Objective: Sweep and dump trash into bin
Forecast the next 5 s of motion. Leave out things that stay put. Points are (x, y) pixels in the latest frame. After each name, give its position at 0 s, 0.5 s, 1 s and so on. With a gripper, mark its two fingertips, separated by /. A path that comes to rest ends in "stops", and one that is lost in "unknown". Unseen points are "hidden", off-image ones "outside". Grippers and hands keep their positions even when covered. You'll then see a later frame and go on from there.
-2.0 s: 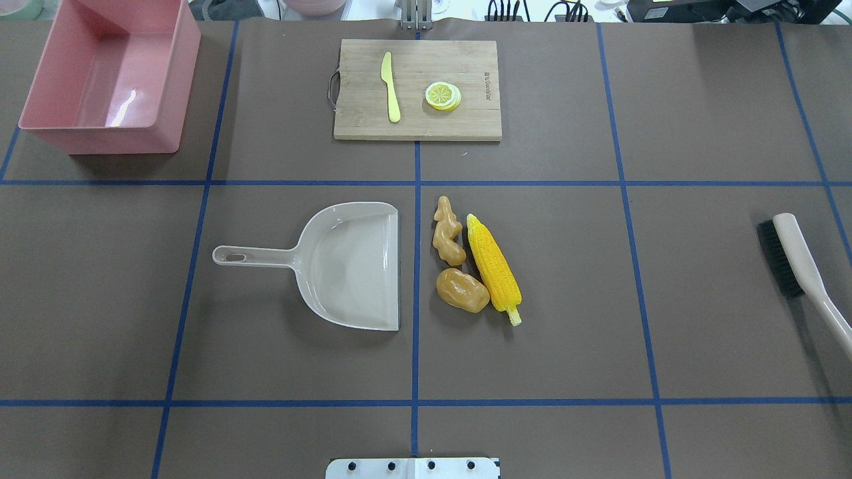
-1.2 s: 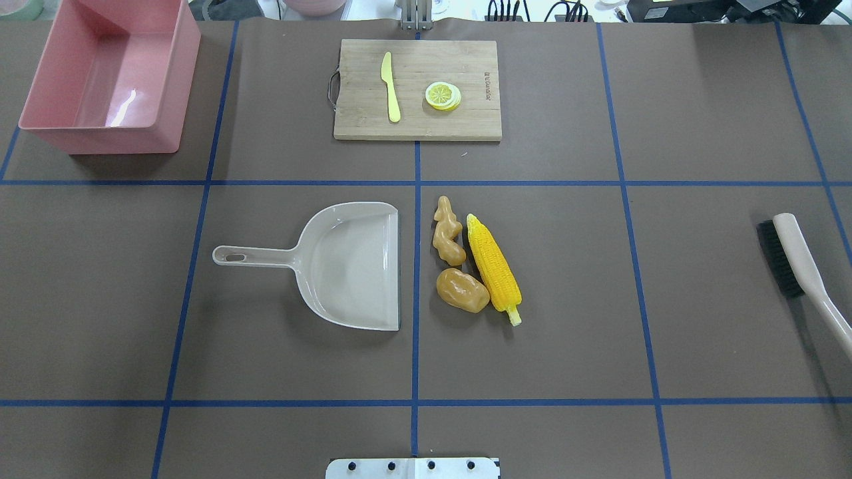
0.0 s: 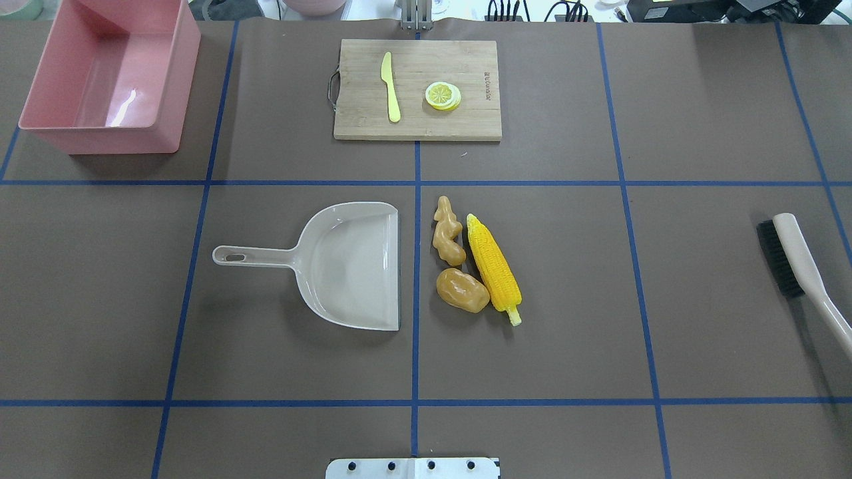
white brush with black bristles: (804, 273) (804, 273) (804, 273) (804, 273) (804, 273) (804, 273) (804, 273) (804, 273) (804, 273) (799, 272) (783, 270)
robot's left gripper: outside outside outside (75, 89)/(95, 139) (212, 144)/(216, 200) (251, 170)/(247, 224) (255, 185)/(250, 236) (269, 209)/(265, 258) (275, 226)/(271, 275) (280, 240)/(278, 288) (286, 250)/(285, 298)
robot's right gripper: outside outside outside outside (822, 281)/outside (822, 307)/outside (817, 326)/outside (807, 339)/outside (803, 349)/(848, 342) (822, 355)/(839, 353) (809, 354)/(824, 351)

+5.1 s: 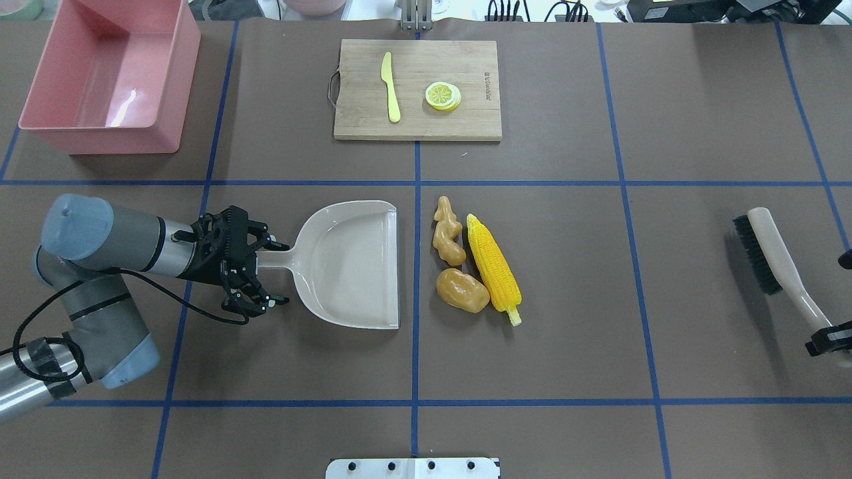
white brush with black bristles: (781, 270) (709, 274) (636, 278) (562, 282) (528, 288) (497, 284) (476, 280) (455, 275) (437, 271) (422, 266) (405, 250)
tan ginger root: (447, 233) (447, 233) (447, 233) (447, 233) (446, 233) (437, 232) (419, 231) (402, 229) (386, 225) (379, 224) (365, 226)
brown potato: (462, 290) (462, 290) (462, 290) (462, 290) (458, 292) (441, 298) (424, 300) (406, 299) (385, 296) (377, 297) (365, 298)
yellow corn cob: (494, 267) (494, 267) (494, 267) (494, 267) (488, 269) (468, 272) (450, 273) (432, 272) (415, 272) (405, 272) (393, 276)
robot's right gripper: (802, 350)/(816, 347) (727, 328)/(741, 325) (648, 351)/(663, 349) (570, 362)/(586, 360) (537, 368)/(553, 365) (506, 363)/(521, 360) (487, 358)/(502, 355) (459, 351)/(475, 348) (437, 345)/(453, 343) (422, 341)/(438, 339) (403, 326)/(419, 324)

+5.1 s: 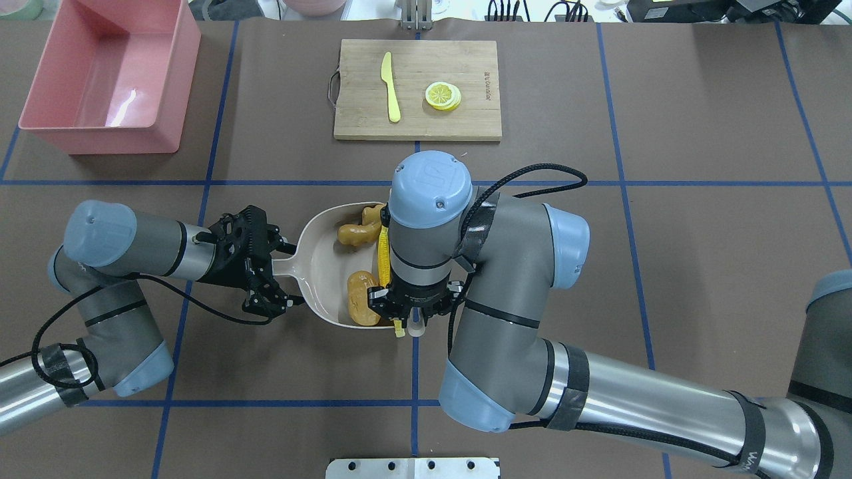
white brush with black bristles: (403, 247) (398, 230) (393, 213) (423, 196) (458, 222) (497, 240) (519, 246) (515, 241) (497, 235) (474, 241) (455, 245)
yellow corn cob: (391, 277) (392, 278) (393, 279) (425, 263) (458, 239) (467, 233) (467, 233) (467, 233) (463, 235) (444, 242) (428, 246)
robot's right gripper: (401, 325)/(418, 323) (390, 317)/(407, 316) (383, 303)/(400, 302) (411, 279)/(428, 279) (448, 300)/(465, 299) (516, 317)/(534, 313) (558, 321)/(574, 315) (537, 309)/(552, 303) (517, 301)/(531, 295) (495, 312)/(509, 306) (477, 316)/(492, 310)

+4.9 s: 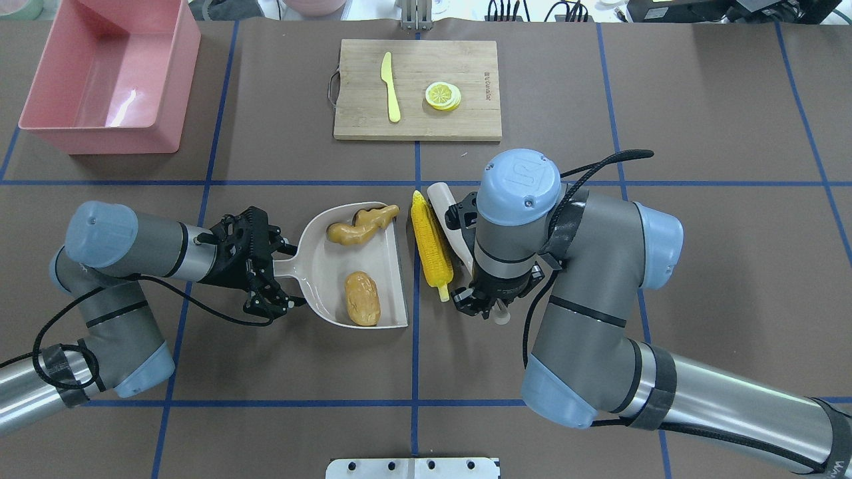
white dustpan: (335, 266) (336, 266) (336, 266) (338, 266) (340, 266) (345, 266) (349, 266) (336, 240) (314, 200) (292, 159) (222, 121)
white brush with black bristles: (461, 245) (432, 245) (410, 244) (394, 246) (387, 247) (404, 241) (420, 235) (475, 229) (552, 223) (628, 217) (711, 228)
tan ginger root: (361, 226) (357, 228) (347, 236) (340, 246) (338, 254) (342, 255) (346, 256) (332, 231) (309, 191) (285, 151) (210, 116)
brown potato: (361, 298) (360, 298) (352, 300) (346, 299) (342, 298) (347, 298) (352, 298) (342, 273) (323, 235) (304, 196) (236, 139)
yellow corn cob: (431, 245) (412, 249) (387, 254) (371, 255) (364, 256) (370, 257) (377, 258) (367, 233) (347, 193) (327, 154) (247, 104)
robot's left gripper: (300, 255)/(303, 302) (300, 255)/(303, 302) (301, 256)/(304, 302) (303, 255)/(306, 301) (304, 254)/(307, 301) (305, 256)/(308, 300) (308, 259)/(310, 297) (313, 270)/(314, 287) (310, 265)/(311, 283) (262, 195)/(268, 212) (196, 130)/(207, 142)
robot's right gripper: (482, 315)/(496, 310) (444, 316)/(459, 312) (419, 317)/(434, 314) (398, 321)/(414, 318) (384, 322)/(400, 320) (405, 305)/(421, 303) (422, 305)/(438, 303) (455, 294)/(471, 293) (529, 284)/(545, 283) (626, 289)/(642, 288) (739, 311)/(756, 309)

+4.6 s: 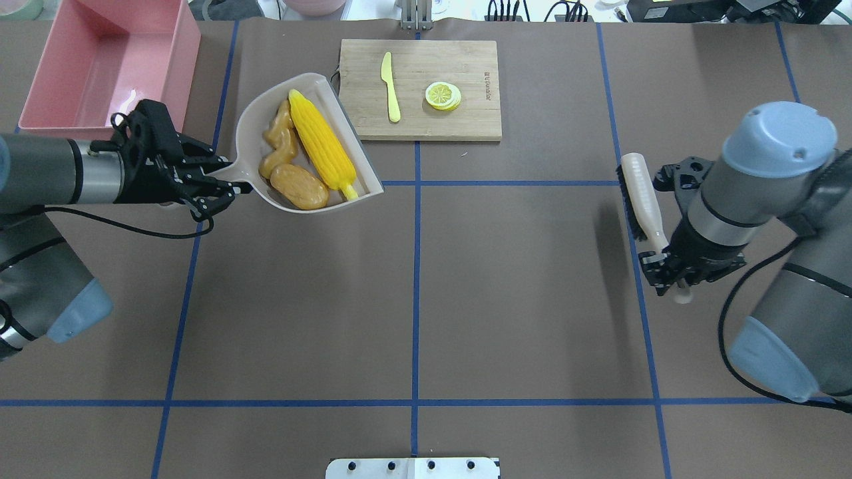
white dustpan: (286, 149) (200, 112) (129, 83) (99, 72) (81, 62) (87, 57) (98, 51) (133, 63) (197, 95) (282, 174) (335, 251)
white brush with black bristles: (647, 216) (731, 232) (798, 246) (810, 253) (811, 257) (811, 259) (813, 266) stops
tan ginger root: (280, 141) (187, 107) (111, 81) (90, 77) hidden hidden (84, 120) (88, 122) stops
brown potato: (300, 186) (215, 123) (142, 73) (119, 65) hidden hidden (81, 98) stops
yellow corn cob: (322, 144) (222, 92) (136, 52) (98, 42) (87, 42) (109, 82) stops
robot's left gripper: (247, 174)/(254, 190) (175, 124)/(187, 133) (101, 115)/(113, 113) (78, 114)/(89, 107) (76, 95)/(81, 78) (88, 81)/(89, 61) (89, 84)/(93, 69) (90, 91)/(99, 95) (151, 120)/(159, 134) (239, 173)/(243, 191) (296, 260)/(296, 277)
robot's right gripper: (655, 293)/(672, 292) (765, 317)/(782, 315) (828, 330)/(845, 328) (840, 337)/outside (838, 338)/outside (836, 337)/(851, 335) (830, 338)/outside (828, 333)/outside outside outside outside

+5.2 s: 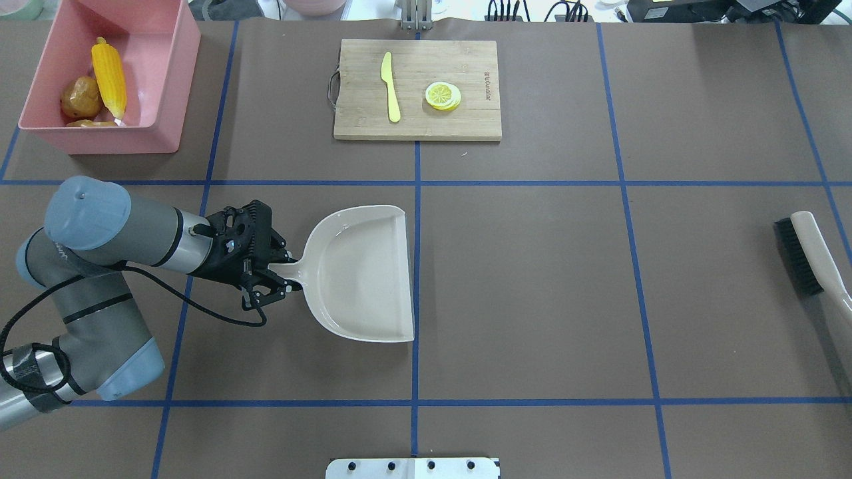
white dustpan: (345, 274) (336, 279) (328, 285) (330, 282) (334, 281) stops
robot's left gripper: (301, 268)/(300, 286) (290, 270)/(286, 288) (285, 274)/(283, 292) (286, 275)/(285, 293) (293, 274)/(292, 292) (297, 274)/(295, 291) (296, 274)/(295, 291) (293, 264)/(290, 301) (283, 254)/(280, 306) (241, 209)/(244, 263) (173, 122)/(193, 174)

